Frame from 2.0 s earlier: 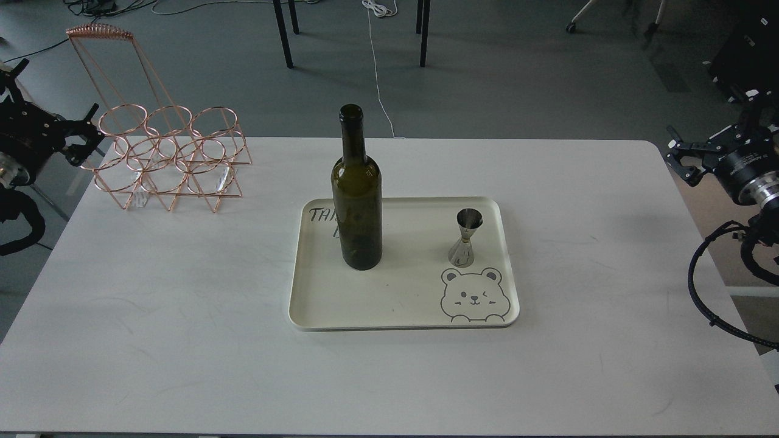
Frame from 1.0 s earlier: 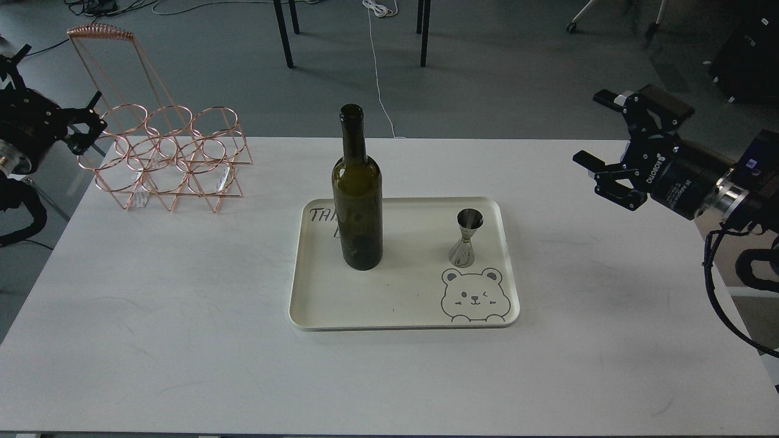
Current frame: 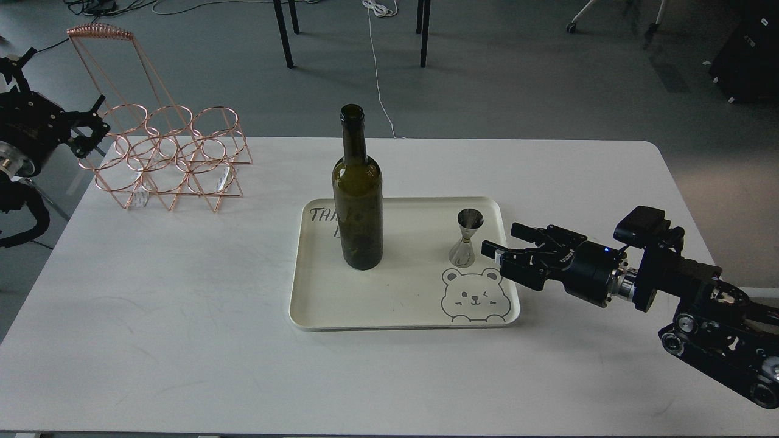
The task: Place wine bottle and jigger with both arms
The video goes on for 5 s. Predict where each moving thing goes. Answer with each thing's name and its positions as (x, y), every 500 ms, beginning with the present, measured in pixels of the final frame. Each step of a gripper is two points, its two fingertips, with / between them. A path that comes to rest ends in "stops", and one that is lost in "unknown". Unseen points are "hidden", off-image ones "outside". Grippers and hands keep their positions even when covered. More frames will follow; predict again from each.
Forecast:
steel jigger: (465, 238) (465, 238) (464, 239) (473, 231) (544, 186) (631, 211) (633, 252) stops
robot's left gripper: (31, 54)/(95, 93) (25, 53)/(90, 92) (23, 35)/(90, 76) (16, 36)/(84, 77) (3, 31)/(73, 73) (9, 32)/(77, 75) (15, 32)/(82, 76) (2, 24)/(71, 69) outside/(67, 43) outside/(137, 55) (301, 109)/(269, 119)
robot's right gripper: (483, 247)/(508, 232) (464, 245)/(485, 231) (453, 235)/(463, 229) (453, 238)/(453, 238) (533, 175)/(533, 175) (629, 220)/(631, 219) (610, 250)/(637, 243) (634, 245)/(676, 234) (697, 95)/(729, 112) outside/(737, 53) outside/(762, 68)

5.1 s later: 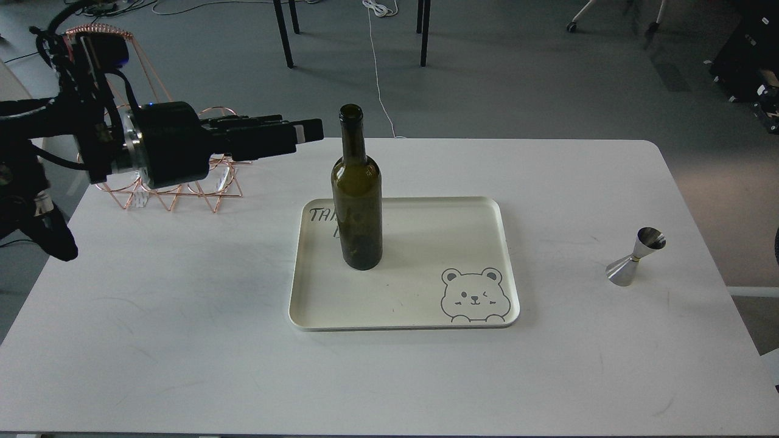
dark green wine bottle: (358, 196) (358, 196) (358, 196) (329, 178) (241, 122) (153, 66) (163, 71) (174, 83) (181, 96) (189, 122) (192, 134)
robot's left gripper: (322, 124)/(285, 122) (376, 163)/(336, 131) (376, 147)/(358, 134) (370, 125)/(361, 119) (245, 41)/(236, 36) outside outside (161, 1)/outside (172, 11)/(159, 6) (181, 35)/(157, 26) (188, 44)/(140, 28)
robot's right gripper: outside/(765, 65) outside/(765, 56) outside/(765, 54) outside/(765, 54) outside/(765, 54) outside/(758, 50) stops

